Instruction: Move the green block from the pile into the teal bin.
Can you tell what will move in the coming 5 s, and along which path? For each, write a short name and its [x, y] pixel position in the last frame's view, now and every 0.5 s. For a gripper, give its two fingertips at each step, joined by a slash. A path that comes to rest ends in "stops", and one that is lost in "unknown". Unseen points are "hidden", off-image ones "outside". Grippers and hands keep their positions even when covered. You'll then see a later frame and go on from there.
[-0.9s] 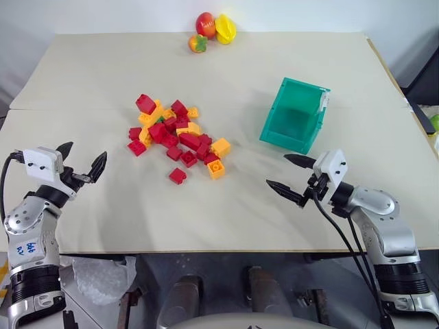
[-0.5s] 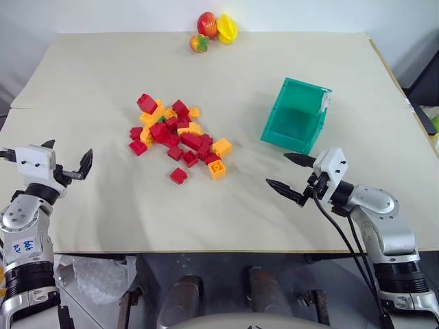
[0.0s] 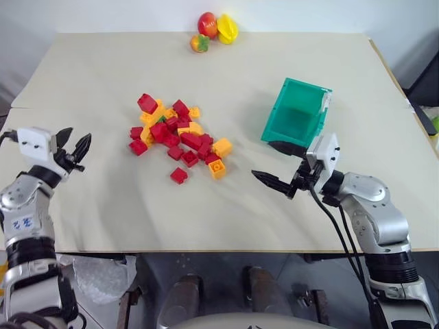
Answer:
green block: [158, 121] [152, 120] [146, 119] [147, 120] [151, 120] [151, 120] [151, 120] [151, 120] [147, 109] [224, 114] [259, 160]
red block: [147, 104] [153, 108] [160, 112] [165, 121] [167, 123] [167, 123] [167, 123] [167, 123] [164, 123] hidden [169, 123]
long yellow block: [153, 115] [159, 111] [165, 108] [165, 109] [168, 109] [171, 108] [169, 108] [169, 108] [165, 108] [172, 108] [171, 108]
yellow block: [156, 108] [151, 108] [146, 108] [145, 108] [147, 108] [150, 108] [147, 108] [150, 107] [147, 104] [156, 102] [153, 105]
left gripper: [73, 127]/[91, 134] [114, 123]/[126, 128] [155, 119]/[160, 122] [129, 119]/[137, 122] [68, 122]/[98, 125] [96, 113]/[125, 114] [134, 113]/[156, 110] [141, 119]/[158, 117] [141, 107]/[154, 109] [218, 104]/[231, 122] [257, 149]/[262, 175]
right gripper: [268, 143]/[251, 171] [260, 142]/[244, 171] [252, 141]/[236, 171] [253, 140]/[237, 169] [253, 140]/[239, 169] [250, 135]/[237, 165] [250, 134]/[237, 164] [252, 136]/[238, 165] [257, 132]/[241, 162] [278, 135]/[261, 164] [300, 156]/[286, 186]

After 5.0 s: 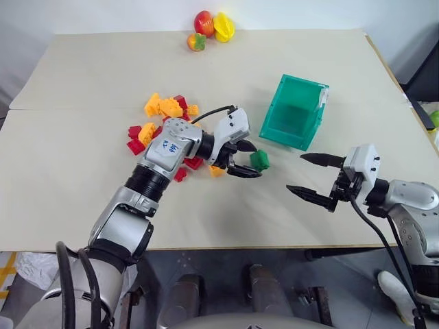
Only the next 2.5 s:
green block: [259, 160] [262, 160] [265, 160] [267, 160] [276, 115] [281, 97]
left gripper: [257, 149]/[262, 175] [231, 144]/[234, 174] [205, 139]/[207, 174] [183, 135]/[185, 174] [188, 115]/[201, 148] [190, 106]/[209, 136]
right gripper: [300, 156]/[286, 186] [290, 156]/[274, 177] [281, 156]/[262, 168] [274, 157]/[254, 162] [284, 113]/[265, 122] [288, 95]/[271, 104]

